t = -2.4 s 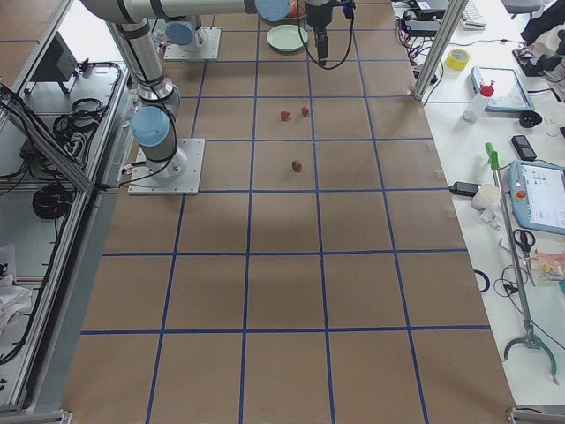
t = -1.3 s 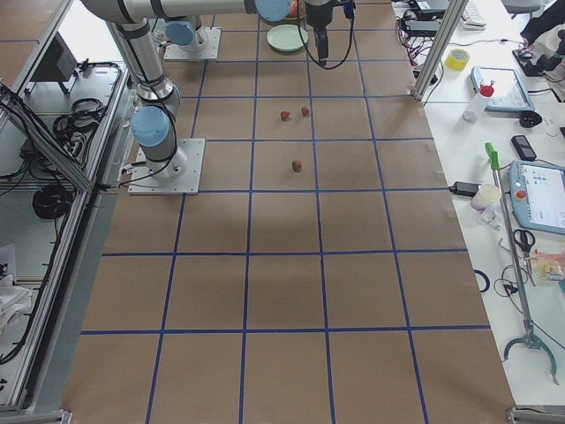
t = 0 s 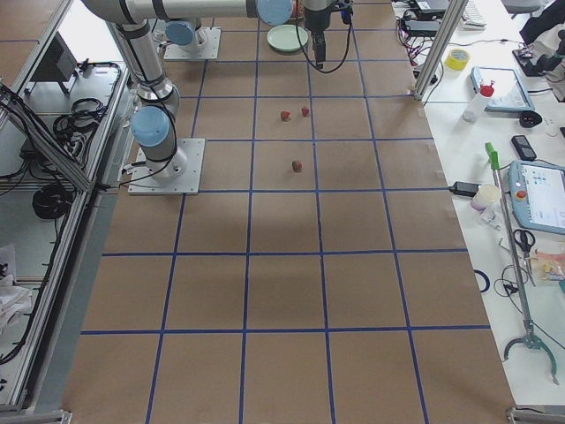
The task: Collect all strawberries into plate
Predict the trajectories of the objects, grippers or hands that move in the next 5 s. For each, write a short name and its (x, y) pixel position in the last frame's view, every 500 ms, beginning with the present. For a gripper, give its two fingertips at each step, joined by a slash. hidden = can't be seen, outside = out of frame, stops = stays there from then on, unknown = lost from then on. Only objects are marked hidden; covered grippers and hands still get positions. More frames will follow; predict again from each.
red strawberry: (305, 111) (305, 111) (305, 111) (305, 111) (305, 111) (304, 112) (304, 104) (296, 90) (283, 77) (278, 74) (277, 77)
robot's right gripper: (316, 50)/(320, 68) (319, 68)/(322, 85) (315, 86)/(313, 101) (310, 103)/(307, 117) (309, 103)/(305, 116) (305, 110)/(303, 116) (308, 104)/(306, 110) (299, 77)/(297, 82) (283, 71)/(281, 77) (281, 72)/(278, 80) (290, 68)/(285, 81)

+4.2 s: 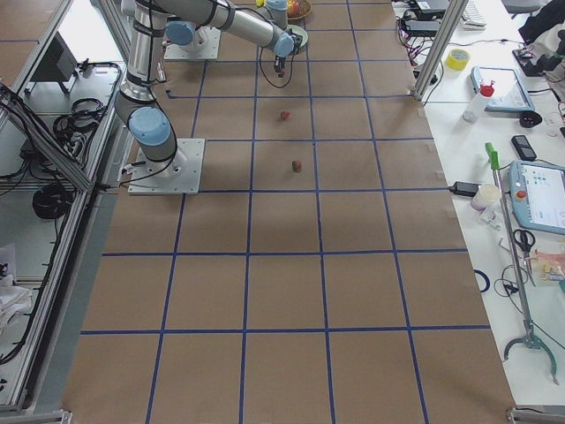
red strawberry: (285, 116) (285, 116) (285, 116) (285, 116) (285, 116) (288, 114) (291, 112) (293, 107) (294, 90) (295, 74) (295, 73)
robot's right gripper: (281, 72)/(280, 77) (282, 70)/(279, 80) (291, 75)/(287, 88) (283, 101)/(282, 115) (285, 105)/(285, 118) (283, 109)/(285, 121) (285, 114)/(286, 121) (297, 101)/(297, 106) (303, 72)/(303, 77) (296, 69)/(294, 74) (295, 66)/(292, 75)

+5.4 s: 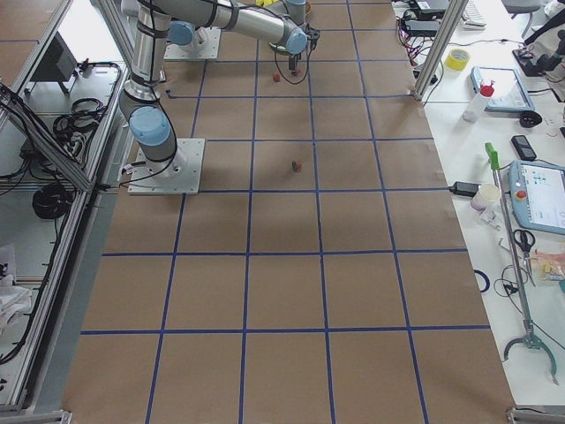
dark red strawberry: (297, 166) (297, 166) (297, 166) (297, 166) (297, 166) (301, 157) (311, 136) (310, 113) (301, 90) (299, 84) (299, 85)
robot's right gripper: (298, 61)/(294, 75) (310, 88)/(308, 104) (300, 131)/(303, 149) (296, 150)/(302, 169) (296, 156)/(302, 173) (298, 162)/(300, 169) (309, 147)/(310, 154) (311, 98)/(311, 104) (301, 81)/(300, 87) (300, 81)/(299, 86) (301, 72)/(297, 86)

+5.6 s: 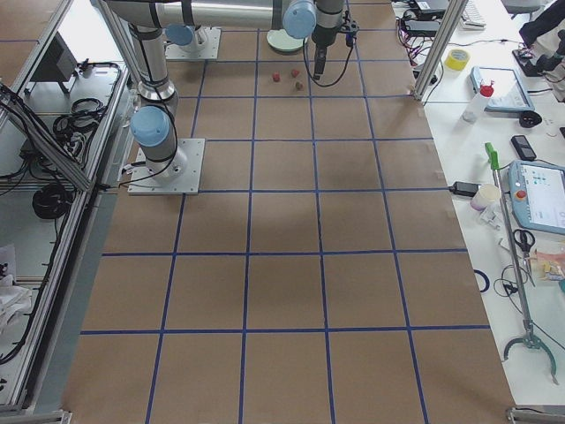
robot's left gripper: outside/(284, 1) outside/(288, 11) (293, 29)/(298, 39) (293, 50)/(298, 59) (294, 62)/(298, 71) (294, 70)/(297, 77) (300, 68)/(302, 71) (307, 39)/(308, 42) (298, 28)/(298, 32) (290, 33)/(290, 37) (294, 27)/(295, 37)
robot's right gripper: (317, 61)/(316, 79) (323, 46)/(326, 66) (314, 55)/(317, 74) (308, 59)/(310, 77) (307, 58)/(310, 77) (304, 45)/(306, 62) (311, 40)/(314, 56) stops

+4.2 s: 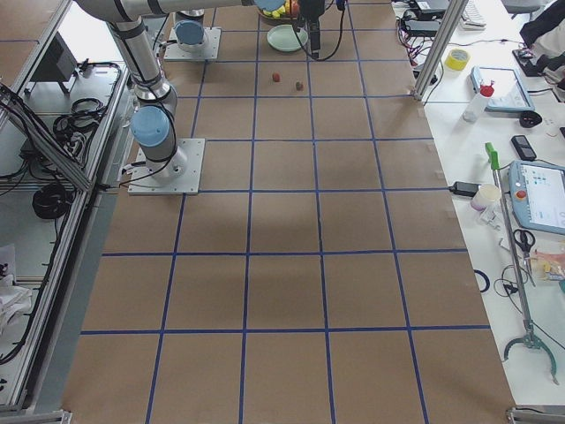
dark red strawberry: (299, 86) (299, 86) (299, 86) (299, 86) (299, 86) (299, 86) (302, 81) (308, 67) (304, 56) (296, 46) (289, 37)
robot's left gripper: (294, 30)/(295, 34) (290, 32)/(291, 37) (298, 28)/(299, 39) (305, 42)/(310, 52) (304, 63)/(314, 71) (299, 78)/(310, 85) (298, 85)/(302, 89) (306, 72)/(309, 75) (308, 39)/(310, 43) (295, 29)/(296, 33) (288, 32)/(289, 39)

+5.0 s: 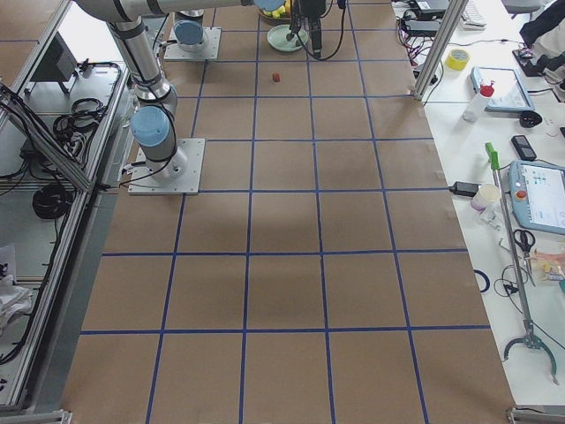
red strawberry: (276, 78) (276, 78) (276, 78) (276, 78) (276, 78) (275, 79) (275, 80) (275, 80) (275, 80) (280, 69) (287, 52)
robot's left gripper: (288, 33)/(289, 38) (298, 30)/(301, 41) (291, 52)/(299, 63) (280, 68)/(288, 79) (277, 72)/(284, 82) (281, 77)/(281, 78) (288, 68)/(288, 69) (275, 70)/(281, 78) (270, 71)/(277, 82) (271, 78)/(274, 82) (287, 61)/(289, 65)

